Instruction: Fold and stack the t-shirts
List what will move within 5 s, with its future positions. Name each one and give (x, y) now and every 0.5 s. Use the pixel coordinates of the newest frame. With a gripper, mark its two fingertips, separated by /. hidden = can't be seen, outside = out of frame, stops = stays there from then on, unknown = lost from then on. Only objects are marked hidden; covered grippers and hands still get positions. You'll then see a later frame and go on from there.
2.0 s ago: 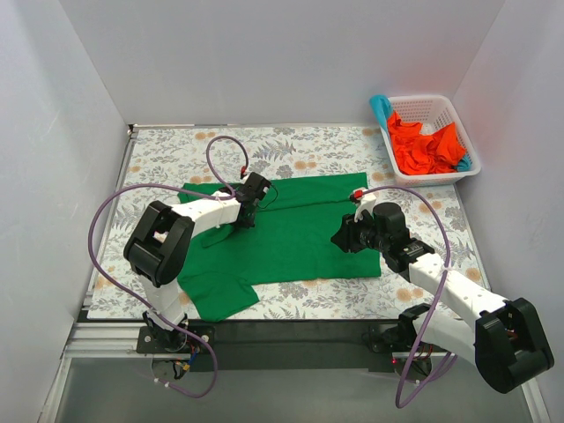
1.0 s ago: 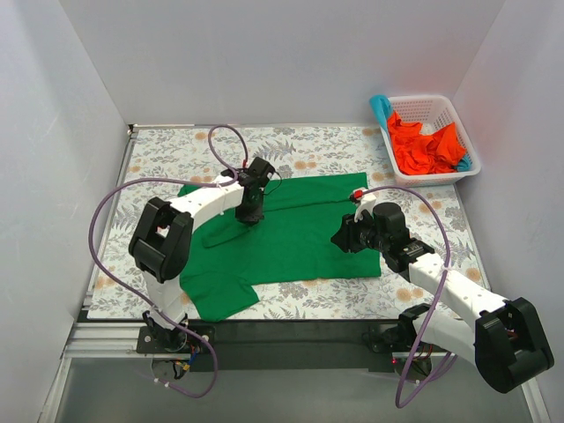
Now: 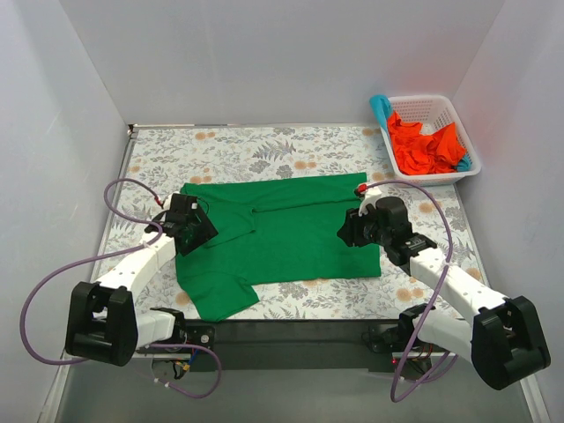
robot's left gripper: (195, 246)/(213, 234) (204, 242)/(219, 232) (202, 242)/(216, 233) (206, 243)/(214, 238) (210, 246)/(211, 245) stops
robot's right gripper: (338, 232)/(346, 230) (337, 232)/(345, 229) (337, 234)/(345, 231) (337, 235)/(344, 232) (337, 235)/(344, 232) (328, 240)/(334, 237) (274, 231)/(279, 230) (250, 233)/(255, 232) (251, 230)/(255, 229) (255, 231)/(255, 231) (256, 231)/(258, 231)

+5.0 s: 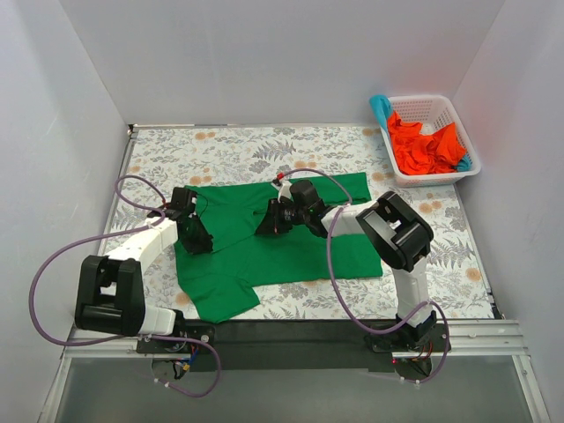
green t-shirt: (274, 238) (274, 238) (273, 236) (270, 227) stops
robot's left gripper: (208, 251)/(212, 248) (198, 212)/(206, 204) (201, 199)/(204, 195) (199, 188)/(208, 176) (157, 207)/(174, 184) (168, 268)/(179, 250) (173, 276)/(180, 265) (177, 268)/(178, 266) (177, 266)/(179, 264) stops
robot's right gripper: (256, 231)/(258, 231) (310, 183)/(317, 183) (347, 187)/(353, 188) (353, 169)/(360, 171) (345, 174)/(360, 173) (349, 231)/(363, 231) (350, 241)/(364, 240) (365, 252)/(378, 254) (367, 254)/(377, 257) stops

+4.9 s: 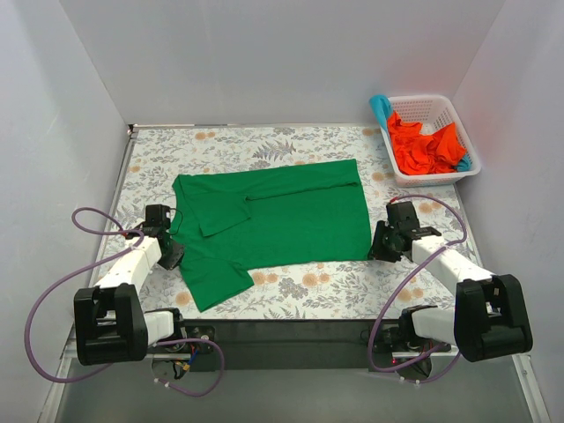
green t-shirt: (268, 223) (268, 223) (273, 226) (275, 222) (275, 217) (275, 212) (274, 211) (274, 209) (274, 208) (275, 207) (276, 202)
robot's left gripper: (177, 263)/(178, 261) (177, 262)/(178, 260) (180, 263)/(181, 261) (179, 245)/(180, 243) (180, 235)/(181, 233) (180, 236)/(182, 234) (180, 228)/(182, 227) (181, 225)/(183, 223) (181, 223)/(183, 221) (184, 220)/(186, 218) (183, 204)/(185, 202)
robot's right gripper: (370, 255)/(376, 257) (368, 255)/(374, 257) (376, 260)/(376, 260) (380, 246)/(380, 246) (374, 226)/(374, 226) (379, 220)/(379, 220) (377, 211)/(377, 211) stops

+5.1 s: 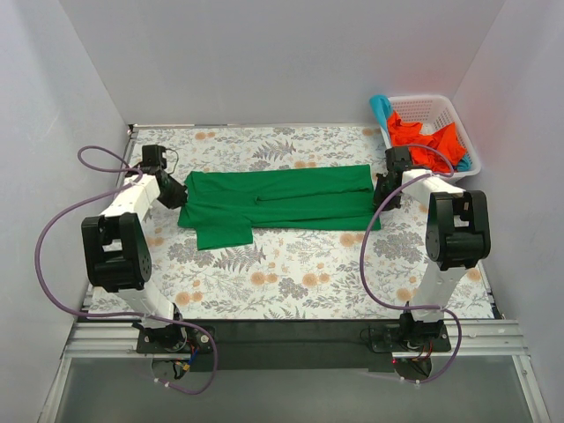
robot's left gripper: (183, 204)/(185, 202) (186, 209)/(188, 207) (178, 208)/(193, 191) (192, 250)/(211, 234) (194, 253)/(208, 240) (196, 249)/(209, 238) (203, 244)/(205, 243) (204, 227)/(205, 225) (209, 185)/(211, 184) (213, 186)/(214, 185) (204, 191)/(222, 176)
robot's right gripper: (377, 210)/(377, 210) (378, 210)/(378, 210) (374, 205)/(382, 207) (299, 226)/(308, 225) (258, 251)/(264, 250) (253, 244)/(259, 244) (247, 239)/(253, 240) (253, 237)/(253, 237) (248, 190)/(248, 190) (261, 191)/(261, 191) (269, 187)/(274, 188)

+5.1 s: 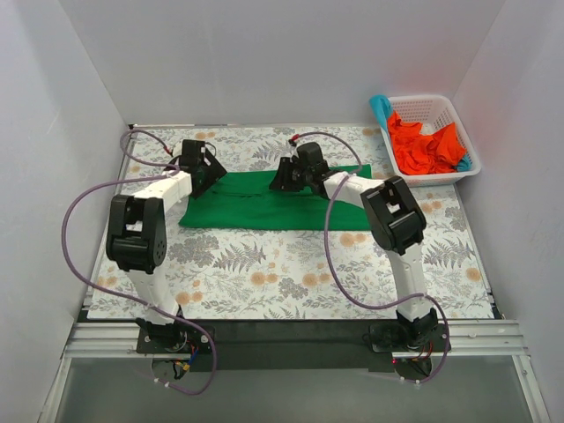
green t-shirt: (281, 199) (283, 200) (295, 203) (302, 207) (303, 207) (291, 220) (274, 228) (277, 230) (277, 233) (267, 221) (270, 216)
robot's left gripper: (203, 190)/(222, 174) (196, 211)/(203, 203) (182, 243)/(186, 235) (196, 226)/(211, 206) (215, 235)/(219, 230) (192, 213)/(195, 209) (183, 188)/(201, 171) (220, 206)/(241, 193) (224, 195)/(244, 186) (234, 176)/(255, 169) (243, 168)/(266, 158)
robot's right gripper: (270, 186)/(276, 187) (332, 204)/(339, 205) (372, 221)/(378, 225) (370, 223)/(378, 225) (372, 232)/(380, 234) (334, 266)/(342, 265) (322, 273)/(333, 267) (332, 269)/(343, 262) (311, 293)/(320, 286) (275, 300)/(284, 293) (282, 288)/(293, 280)

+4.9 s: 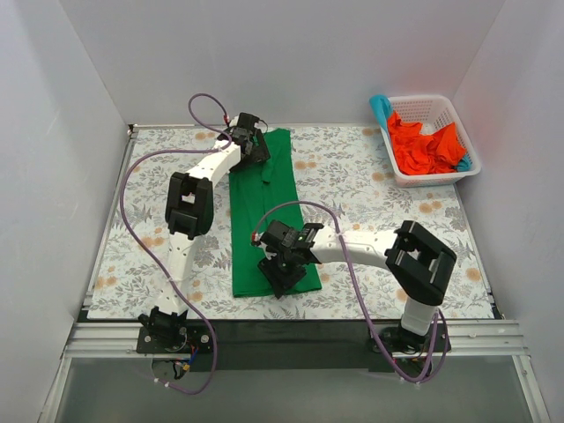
green t-shirt: (271, 216) (270, 216) (270, 216) (270, 216) (270, 216) (270, 216) (271, 220) (270, 200) (268, 192) (268, 188) (267, 187)
robot's left gripper: (241, 169)/(264, 160) (232, 167)/(257, 154) (210, 268)/(236, 253) (212, 283)/(238, 270) (218, 290)/(241, 279) (222, 293)/(238, 286) (233, 294)/(236, 293) (238, 232)/(240, 231) (237, 206)/(239, 205) (238, 194)/(240, 193) (231, 201)/(237, 199)
robot's right gripper: (277, 296)/(287, 288) (303, 270)/(316, 265) (312, 280)/(324, 278) (309, 280)/(317, 278) (308, 282)/(314, 281) (308, 283)/(314, 282) (317, 290)/(317, 290) (301, 222)/(301, 222) (299, 201)/(299, 201) stops

